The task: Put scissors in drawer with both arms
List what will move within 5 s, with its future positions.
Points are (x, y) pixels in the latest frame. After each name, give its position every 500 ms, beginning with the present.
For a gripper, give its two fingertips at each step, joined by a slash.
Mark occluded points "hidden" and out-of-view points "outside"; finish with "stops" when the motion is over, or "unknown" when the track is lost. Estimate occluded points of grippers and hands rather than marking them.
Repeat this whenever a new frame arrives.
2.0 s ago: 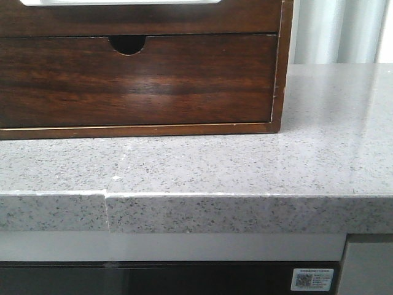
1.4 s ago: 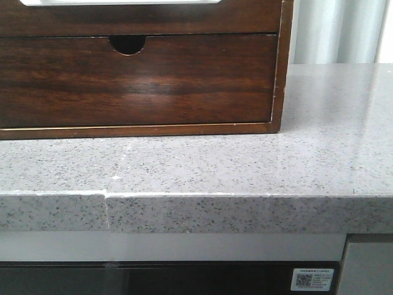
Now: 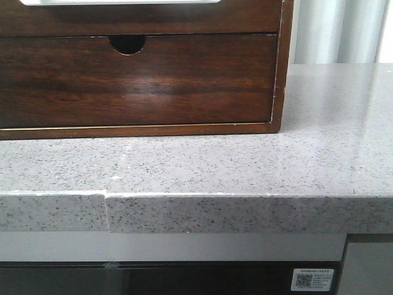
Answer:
dark wooden drawer with white handle: (139, 17) (139, 17) (139, 17) (139, 17) (139, 17) (139, 17) (139, 17) (139, 17) (139, 17) (143, 18) (159, 23)
left gripper: outside outside outside outside outside outside (25, 31)/(20, 23) (53, 16)/(47, 9) (64, 6)/(59, 0) outside outside

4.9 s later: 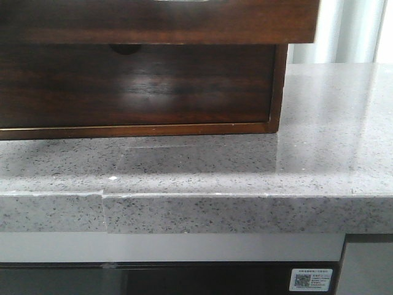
dark wooden drawer with white handle: (158, 22) (163, 27) stops

